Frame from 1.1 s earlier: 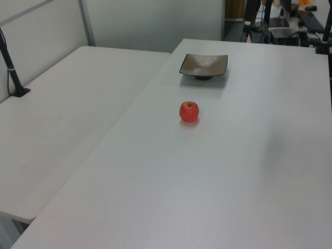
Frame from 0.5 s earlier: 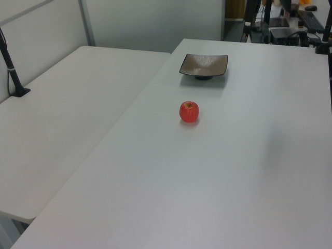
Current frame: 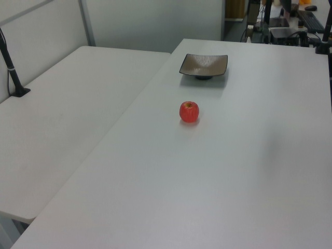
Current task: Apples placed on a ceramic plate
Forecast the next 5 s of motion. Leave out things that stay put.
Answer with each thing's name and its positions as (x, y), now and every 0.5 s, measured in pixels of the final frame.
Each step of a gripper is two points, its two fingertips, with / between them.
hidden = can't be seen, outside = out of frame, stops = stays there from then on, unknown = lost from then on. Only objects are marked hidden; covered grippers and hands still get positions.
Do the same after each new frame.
red apple: (189, 112) (189, 112) (189, 112) (189, 112) (189, 112) (189, 112) (189, 112) (189, 110) (193, 90) (212, 57) (221, 49)
gripper: (243, 31)/(241, 40) (239, 36)/(242, 46) (214, 53)/(215, 64) (187, 77)/(186, 89) (181, 94)/(179, 107) (181, 105)/(180, 119) (182, 109)/(182, 124) (182, 111)/(182, 123) (183, 92)/(182, 102) (206, 57)/(204, 66) (217, 50)/(216, 58)

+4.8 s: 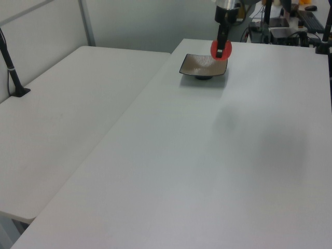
red apple: (221, 50) (219, 48) (210, 52) (205, 59) (204, 64) stops
gripper: (214, 52)/(212, 60) (212, 49)/(211, 58) (205, 50)/(202, 60) (199, 58)/(196, 68) (199, 62)/(196, 72) (198, 57)/(194, 70) (195, 37)/(189, 50) (217, 15)/(208, 24) (245, 15)/(231, 20) (251, 30)/(240, 37) (245, 37)/(237, 46)

